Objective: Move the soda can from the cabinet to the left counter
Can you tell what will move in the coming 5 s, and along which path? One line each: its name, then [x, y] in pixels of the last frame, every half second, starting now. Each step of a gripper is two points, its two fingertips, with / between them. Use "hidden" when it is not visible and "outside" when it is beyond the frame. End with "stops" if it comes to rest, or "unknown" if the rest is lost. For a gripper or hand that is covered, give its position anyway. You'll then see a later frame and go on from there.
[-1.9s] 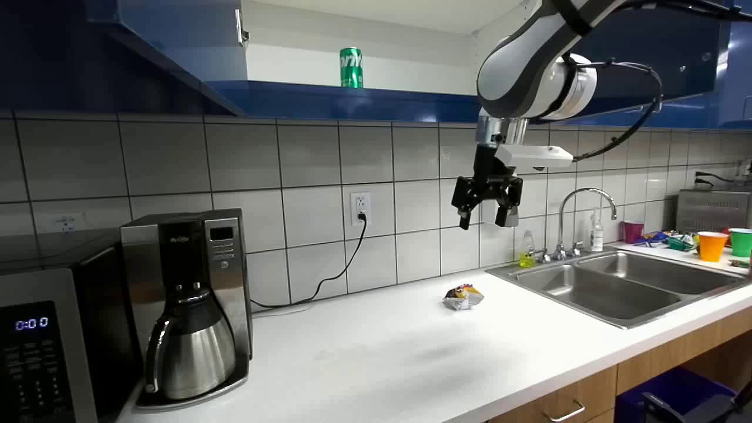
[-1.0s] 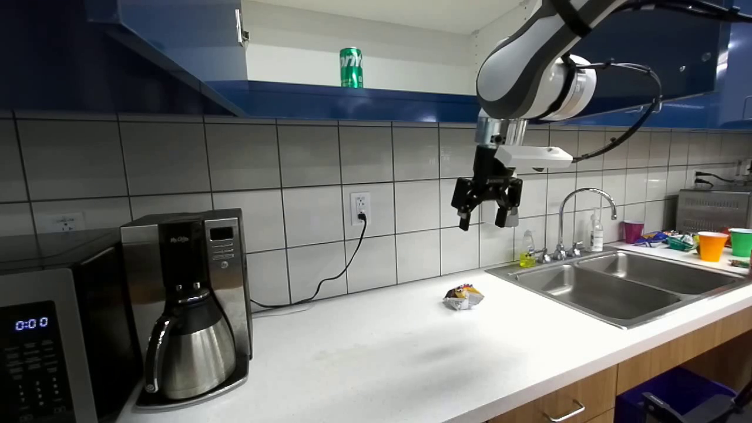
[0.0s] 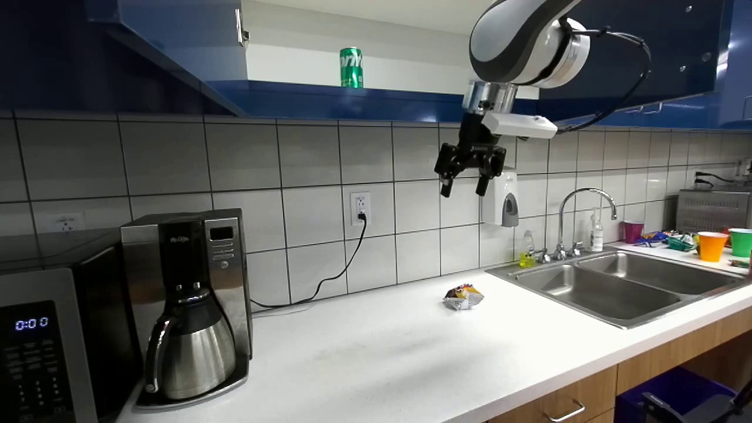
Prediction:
gripper: [478, 195]/[447, 197] [463, 159]/[432, 159] [451, 125]/[420, 123] [436, 96]/[405, 92] [427, 81]/[395, 75] [416, 74]/[384, 69] [401, 72]/[370, 68] [387, 74]/[356, 69] [379, 73]/[348, 68] [368, 77]/[338, 72] [365, 77]/[334, 72]

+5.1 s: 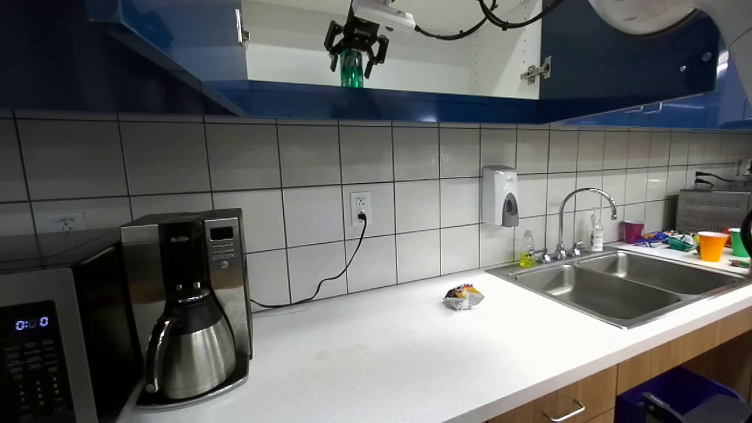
green soda can: [351, 68] [351, 68] [349, 68] [351, 67] [358, 62] [368, 51] [394, 61] [422, 88] [435, 121] [439, 156] [442, 186]
gripper: [365, 77]/[335, 71] [364, 78]/[334, 73] [358, 81]/[337, 78] [358, 81]/[337, 78] [364, 67]/[344, 64] [376, 57]/[354, 53] [402, 69]/[381, 67] [431, 94]/[409, 93] [443, 127]/[421, 126] [446, 162]/[424, 161] [450, 192]/[428, 191]

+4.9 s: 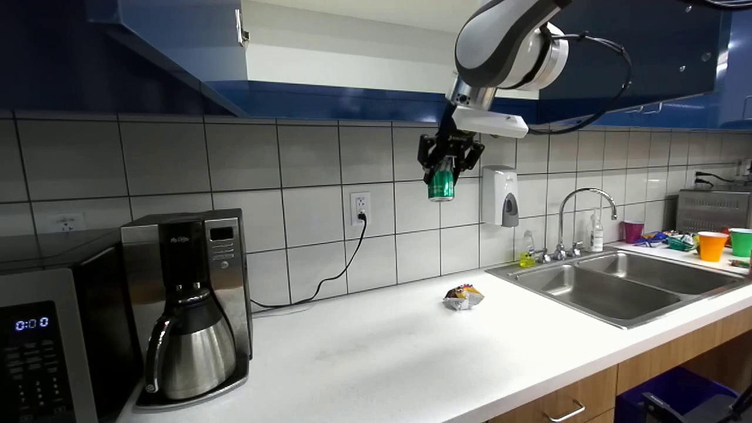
green soda can: [442, 179] [443, 207] [444, 235] [444, 261] [441, 281] [438, 295] [434, 298] [429, 301] [427, 304] stops
gripper: [450, 183]/[428, 182] [452, 215]/[430, 215] [452, 240]/[431, 241] [452, 265]/[432, 267] [449, 283]/[430, 286] [445, 297]/[427, 301] [443, 305]/[425, 309] [437, 303]/[419, 306] [433, 304]/[415, 307] [432, 309]/[415, 312] [435, 308]/[412, 313]

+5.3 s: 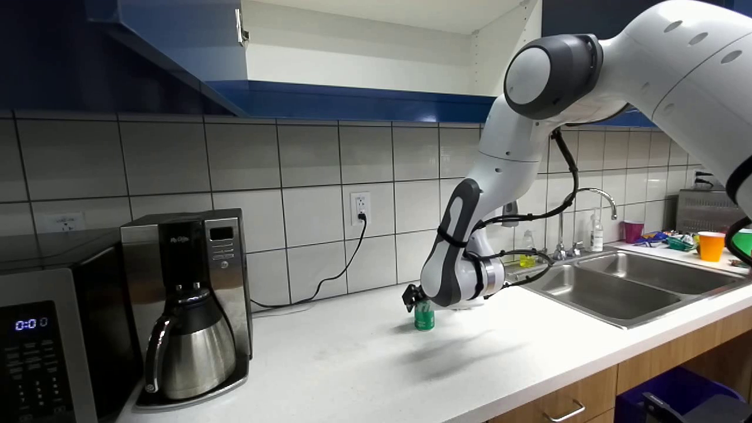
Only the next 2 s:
gripper: [436, 306]/[410, 311] [435, 305]/[409, 310] [437, 305]/[411, 310] [445, 302]/[418, 307] [446, 284]/[419, 290]

